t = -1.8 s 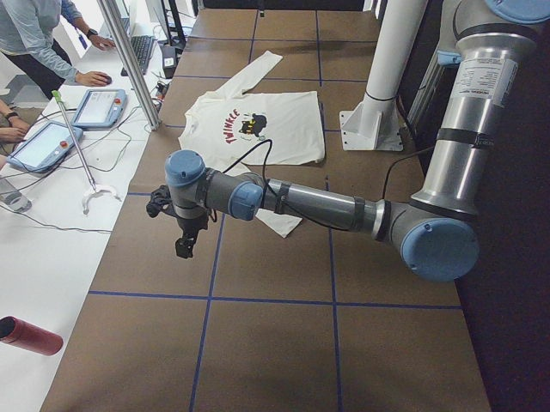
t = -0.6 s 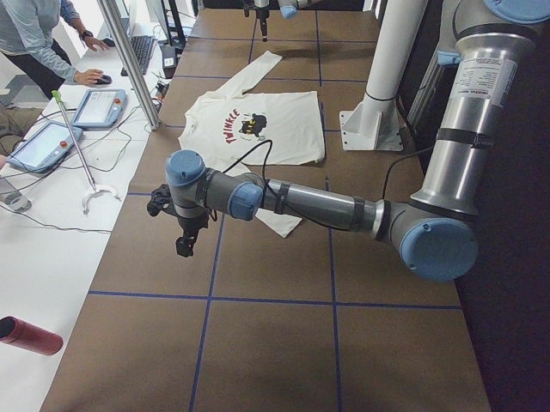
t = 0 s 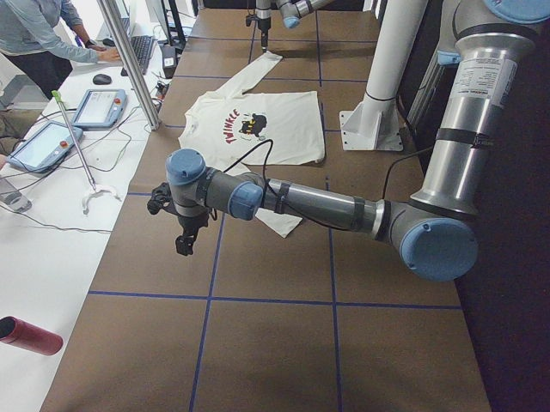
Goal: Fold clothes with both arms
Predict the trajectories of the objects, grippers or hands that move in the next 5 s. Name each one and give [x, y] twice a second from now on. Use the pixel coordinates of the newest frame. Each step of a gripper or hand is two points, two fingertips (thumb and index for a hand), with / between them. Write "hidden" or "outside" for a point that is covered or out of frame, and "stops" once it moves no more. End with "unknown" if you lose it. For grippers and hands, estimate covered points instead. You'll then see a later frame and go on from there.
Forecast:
robot's left gripper: [190, 252]/[204, 227] [191, 252]/[205, 227] [193, 252]/[207, 226] [194, 249]/[208, 223] [193, 244]/[208, 219] [193, 241]/[207, 216] [200, 230]/[214, 207] [240, 218]/[245, 195] [265, 227]/[266, 206] [274, 234]/[275, 216] [280, 234]/[280, 219]
robot's right gripper: [265, 54]/[266, 48] [266, 55]/[267, 51] [266, 53]/[266, 53] [256, 55]/[256, 55] [239, 80]/[239, 80] [237, 129]/[237, 129] [243, 149]/[244, 147] [236, 131]/[245, 126] [235, 88]/[244, 84] [240, 74]/[248, 71] [241, 73]/[248, 70]

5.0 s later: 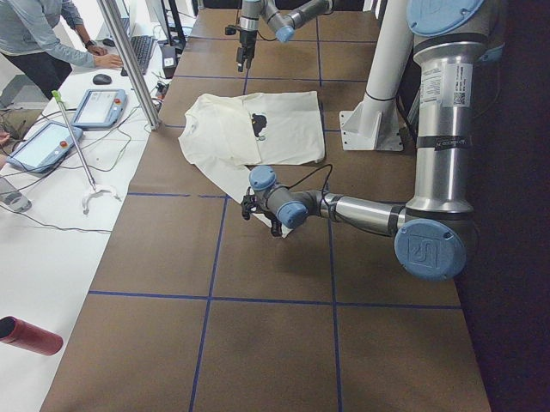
cream long-sleeved shirt: [250, 140] [250, 140] [250, 140] [250, 139] [250, 136] [250, 132] [251, 130] stops
hand on the left: [116, 57]/[124, 63] [117, 53]/[125, 59] [117, 50]/[127, 55] [117, 48]/[127, 52] [116, 49]/[125, 54] [113, 54]/[121, 59] [107, 67]/[115, 71] [102, 76]/[111, 80] stops
robot's left gripper: [280, 234]/[281, 219] [284, 239]/[284, 225] [285, 237]/[285, 231] [285, 222]/[285, 221] [265, 165]/[265, 164] [249, 101]/[249, 100] [252, 81]/[251, 81] [251, 83]/[250, 77] [246, 93]/[244, 79] [248, 122]/[248, 107] [247, 137]/[249, 121]
robot's right gripper: [241, 73]/[248, 70] [241, 72]/[248, 69] [242, 71]/[249, 68] [244, 68]/[251, 66] [251, 60]/[257, 57] [258, 49]/[261, 46] [259, 48]/[261, 44] [259, 48]/[262, 45] [270, 64]/[274, 59] [293, 86]/[298, 82] [312, 97]/[317, 91]

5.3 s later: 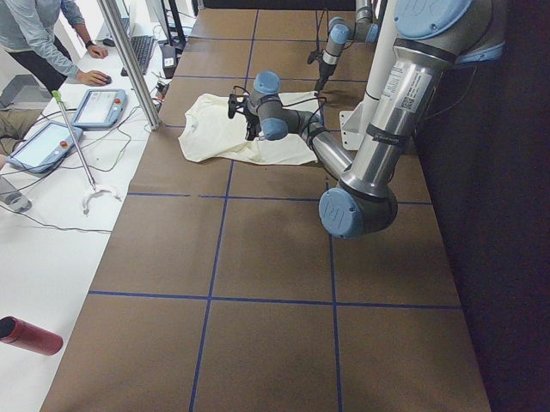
hand on the left: [102, 76]/[111, 80] [110, 58]/[119, 62] [116, 46]/[124, 50] [117, 46]/[126, 50] [118, 46]/[128, 51] [119, 46]/[128, 51] [119, 46]/[128, 51] [117, 54]/[125, 59] [112, 62]/[120, 67] [106, 70]/[115, 74] [102, 76]/[111, 80]
hand on the right: [93, 56]/[103, 58] [105, 48]/[115, 49] [115, 42]/[125, 43] [122, 43]/[131, 43] [128, 44]/[138, 43] [130, 43]/[139, 42] [130, 43]/[139, 41] [130, 42]/[139, 41] [119, 46]/[129, 45] [105, 50]/[115, 51] [94, 54]/[104, 56]
robot's left gripper: [247, 139]/[248, 124] [247, 141]/[248, 126] [247, 141]/[248, 125] [266, 140]/[263, 124] [313, 158]/[307, 146] [326, 163]/[320, 152] [323, 163]/[316, 152] [322, 165]/[316, 155] [318, 158]/[318, 157] [319, 141]/[319, 141] [325, 139]/[325, 139]
robot's right gripper: [316, 96]/[320, 90] [316, 96]/[318, 92] [316, 94]/[317, 93] [315, 92]/[315, 92] [315, 91]/[315, 91] [315, 91]/[315, 91] [315, 91]/[315, 91] [315, 91]/[315, 91] [315, 91]/[315, 91] [316, 87]/[316, 87] [324, 74]/[324, 74]

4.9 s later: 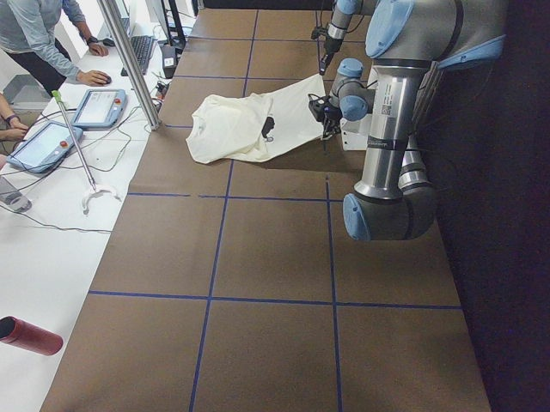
cream long-sleeved shirt: [257, 124] [265, 124] [258, 126] [251, 127] [244, 128] [237, 128] stops
robot's left gripper: [324, 137]/[324, 137] [331, 146]/[331, 146] [318, 135]/[318, 135] [275, 140]/[275, 139] [236, 150]/[236, 150] [219, 154]/[219, 154] [214, 150]/[214, 150] [213, 155]/[213, 154] [214, 154]/[211, 146] [214, 145]/[212, 136] [213, 146]/[211, 136]
robot's right gripper: [322, 75]/[322, 75] [332, 74]/[332, 74] [319, 71]/[319, 71] [285, 75]/[285, 75] [250, 79]/[250, 79] [234, 86]/[234, 86] [229, 84]/[229, 84] [227, 86]/[227, 86] [231, 89]/[234, 85] [264, 91]/[268, 87] [278, 94]/[283, 89]

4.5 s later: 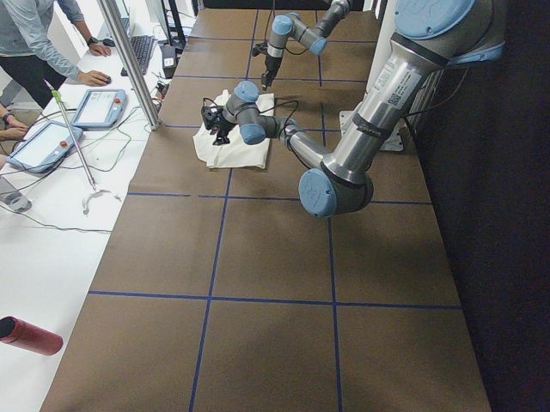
cream long-sleeved shirt: [235, 130] [235, 130] [235, 130] [235, 130] [237, 130] [255, 122] [273, 115] [286, 110] stops
robot's left gripper: [215, 146]/[212, 136] [214, 146]/[211, 135] [212, 148]/[209, 137] [210, 149]/[207, 139] [210, 150]/[207, 139] [210, 150]/[207, 139] [213, 143]/[210, 130] [232, 127]/[229, 114] [263, 135]/[256, 116] [289, 145]/[281, 131] [288, 149]/[282, 138]
robot's right gripper: [262, 90]/[266, 87] [278, 93]/[282, 89] [269, 95]/[276, 91] [267, 97]/[275, 93] [272, 99]/[277, 97] [275, 95]/[275, 95] [306, 83]/[307, 83] [340, 80]/[340, 80] [305, 68]/[314, 64] [276, 61]/[286, 57] [273, 63]/[283, 58]

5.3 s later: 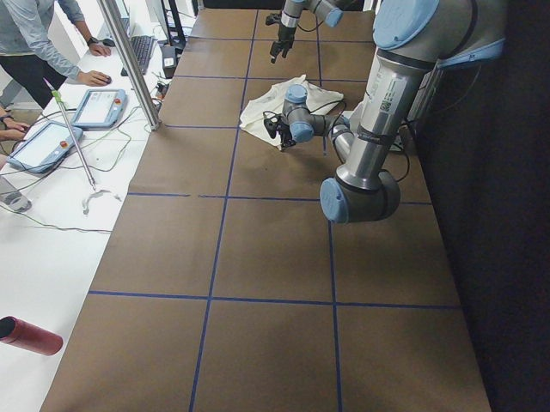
cream long-sleeved shirt: [288, 110] [278, 121] [260, 131] [240, 139] [239, 140] [239, 141] [239, 141] [239, 140] stops
robot's left gripper: [283, 148]/[282, 144] [255, 149]/[255, 149] [205, 138]/[204, 138] [195, 134]/[193, 127] [218, 138]/[215, 122] [221, 140]/[218, 124] [221, 138]/[219, 122] [222, 138]/[219, 121] [222, 137]/[219, 121] [222, 136]/[220, 119] [224, 133]/[222, 116]
robot's right gripper: [273, 64]/[283, 58] [273, 64]/[283, 59] [273, 66]/[283, 61] [270, 77]/[280, 72] [263, 104]/[270, 95] [269, 123]/[270, 110] [279, 127]/[276, 112] [280, 127]/[277, 113] [281, 110]/[277, 96] [284, 95]/[279, 81] [285, 106]/[286, 94]

